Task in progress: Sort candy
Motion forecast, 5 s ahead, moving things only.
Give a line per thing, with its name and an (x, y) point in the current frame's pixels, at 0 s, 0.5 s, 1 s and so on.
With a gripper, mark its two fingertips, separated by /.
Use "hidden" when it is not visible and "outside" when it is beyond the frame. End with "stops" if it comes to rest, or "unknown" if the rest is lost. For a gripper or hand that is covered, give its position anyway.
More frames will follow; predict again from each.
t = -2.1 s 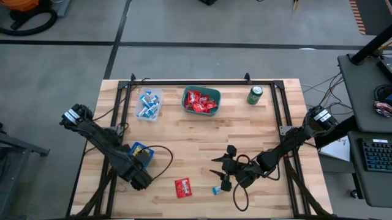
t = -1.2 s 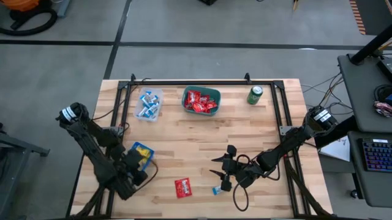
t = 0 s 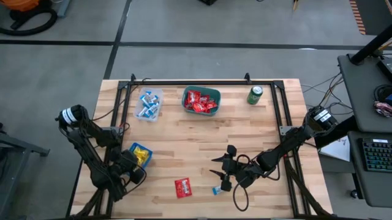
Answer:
robot's left gripper: (137, 159)/(137, 159) (139, 161)/(139, 161) (136, 162)/(136, 162) (136, 165)/(136, 165) (130, 167)/(130, 167) (128, 170)/(128, 170) (133, 173)/(133, 173) (147, 174)/(147, 174) (158, 175)/(158, 175) (168, 177)/(168, 177) (173, 173)/(173, 173)
robot's right gripper: (210, 170)/(212, 161) (210, 170)/(212, 161) (210, 170)/(212, 161) (210, 170)/(212, 161) (210, 169)/(212, 161) (210, 169)/(212, 161) (211, 165)/(213, 157) (212, 164)/(214, 155) (213, 167)/(214, 158) (220, 180)/(220, 171) (231, 190)/(229, 181)

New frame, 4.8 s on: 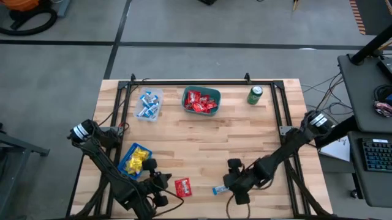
blue and white candy bar: (222, 189) (222, 189) (221, 188) (219, 184) (211, 170) (203, 168) (202, 167) (201, 167) (199, 167) (196, 160) (178, 135)
robot's left gripper: (171, 175)/(171, 175) (175, 174)/(175, 174) (177, 173)/(177, 173) (180, 173)/(180, 173) (183, 172)/(184, 173) (190, 166)/(193, 172) (195, 165)/(199, 170) (197, 163)/(201, 168) (200, 164)/(200, 164) (198, 161)/(198, 161) (184, 139)/(184, 139)
robot's right gripper: (229, 189)/(227, 180) (228, 191)/(225, 183) (224, 188)/(223, 185) (222, 183)/(222, 183) (214, 168)/(214, 168) (202, 167)/(202, 167) (202, 165)/(202, 165) (202, 166)/(202, 166) (201, 167)/(201, 167) (201, 169)/(202, 162) (207, 163)/(209, 155)

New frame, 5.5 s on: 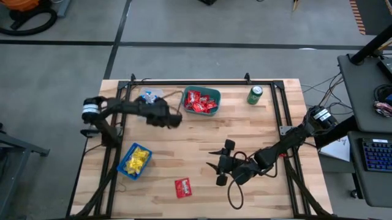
robot's left gripper: (148, 108)/(148, 108) (141, 103)/(144, 105) (158, 115)/(162, 118) (177, 167)/(178, 173) (183, 180)/(184, 188) (183, 180)/(185, 190) (182, 180)/(184, 188) (182, 183)/(182, 183) (188, 181)/(188, 181) (183, 185)/(184, 189) (182, 181)/(185, 189)
robot's right gripper: (207, 162)/(209, 153) (207, 162)/(209, 153) (208, 162)/(210, 154) (210, 176)/(211, 167) (216, 186)/(216, 177) (218, 189)/(218, 180) (218, 189)/(218, 180) (218, 189)/(218, 180) (214, 184)/(215, 175) stops

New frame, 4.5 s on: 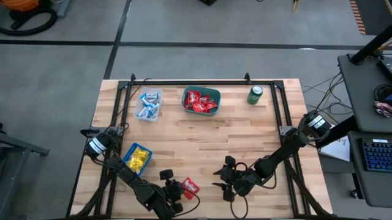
red candy packet: (190, 188) (190, 188) (189, 184) (189, 182) (190, 182) (193, 177) (198, 169) (201, 144) (202, 103) stops
robot's left gripper: (183, 185)/(184, 189) (182, 181)/(185, 189) (182, 181)/(183, 185) (183, 180)/(184, 183) (184, 180)/(185, 183) (183, 179)/(184, 182) (183, 174)/(184, 177) (181, 168)/(183, 171) (172, 153)/(174, 156) (169, 146)/(170, 149) (161, 144)/(161, 145)
robot's right gripper: (213, 183)/(214, 175) (212, 184)/(213, 176) (204, 181)/(206, 175) (197, 184)/(198, 178) (191, 185)/(192, 180) (193, 180)/(193, 180) (201, 169)/(201, 169) (204, 145)/(204, 145) (207, 105)/(207, 105) (205, 95)/(206, 94) (202, 106)/(205, 101)

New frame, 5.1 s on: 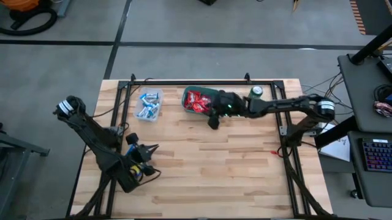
robot's left gripper: (159, 145)/(159, 145) (164, 167)/(164, 167) (164, 158)/(164, 158) (152, 150)/(152, 150) (147, 150)/(147, 150) (149, 152)/(149, 152) (153, 148)/(153, 148) (155, 150)/(155, 150) stops
robot's right gripper: (202, 110)/(204, 105) (217, 128)/(218, 123) (231, 129)/(231, 125) (240, 127)/(240, 123) (244, 126)/(244, 123) (247, 124)/(247, 121) stops

